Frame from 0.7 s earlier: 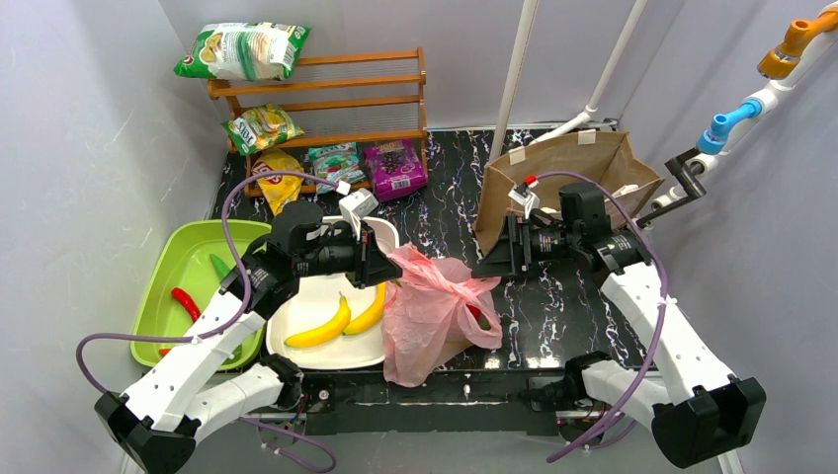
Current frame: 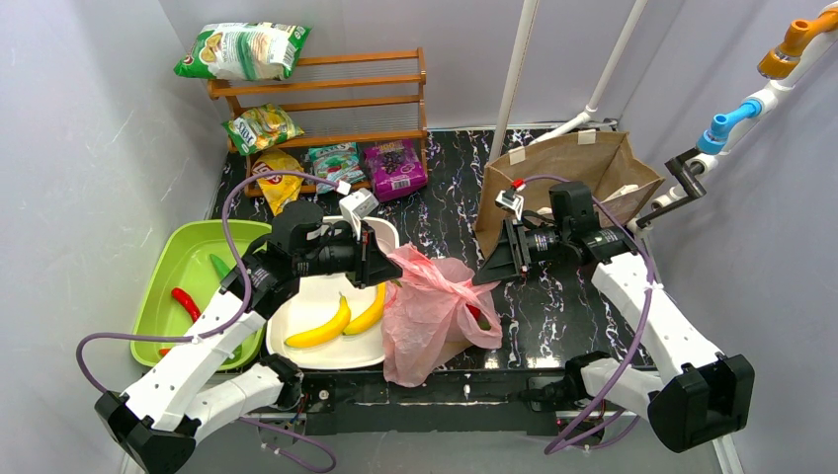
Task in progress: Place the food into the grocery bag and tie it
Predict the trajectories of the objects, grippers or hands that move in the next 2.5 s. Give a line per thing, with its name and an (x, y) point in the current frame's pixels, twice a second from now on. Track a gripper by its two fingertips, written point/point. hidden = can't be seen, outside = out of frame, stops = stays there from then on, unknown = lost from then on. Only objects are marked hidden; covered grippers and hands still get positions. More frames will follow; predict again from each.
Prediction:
robot's left gripper: (402, 271)/(403, 272) (397, 269)/(398, 269) (392, 281)/(393, 282) (396, 228)/(413, 246) (414, 251)/(426, 267) (416, 268)/(425, 279)
robot's right gripper: (471, 279)/(473, 281) (482, 277)/(482, 277) (502, 269)/(502, 269) (501, 251)/(501, 251) (494, 252)/(494, 252) (488, 253)/(488, 253)

